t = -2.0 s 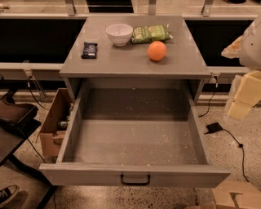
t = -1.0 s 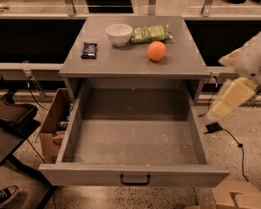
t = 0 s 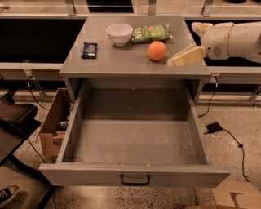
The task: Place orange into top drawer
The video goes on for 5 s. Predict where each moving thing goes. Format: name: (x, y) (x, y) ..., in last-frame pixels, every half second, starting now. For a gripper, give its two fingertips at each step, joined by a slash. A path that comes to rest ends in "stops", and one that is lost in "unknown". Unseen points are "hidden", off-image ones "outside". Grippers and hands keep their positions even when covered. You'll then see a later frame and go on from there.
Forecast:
robot gripper: (169, 63)/(193, 25) (161, 61)/(187, 29) (152, 60)/(178, 31) (144, 60)/(170, 33) (139, 57)/(165, 33) (142, 53)/(157, 38) (144, 51)/(154, 40) (144, 53)/(157, 39) (141, 58)/(166, 35) (141, 57)/(161, 38) (142, 56)/(156, 41)

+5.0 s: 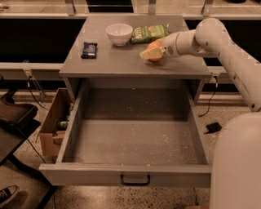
orange: (155, 51) (155, 51) (154, 51) (156, 41) (162, 37) (172, 77) (174, 104) (169, 118) (165, 127) stops
robot gripper: (142, 56)/(156, 41) (142, 54)/(155, 41) (142, 53)/(153, 41) (143, 46)/(152, 30) (146, 44)/(159, 26) (158, 82)/(170, 64) (161, 109)/(172, 93) (158, 122)/(167, 107) (154, 131)/(163, 117) stops

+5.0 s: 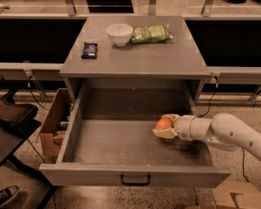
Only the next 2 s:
robot gripper: (154, 131)/(163, 117) (152, 138)/(169, 112) (153, 140)/(173, 109) (164, 139)/(186, 101) (182, 141)/(208, 95)

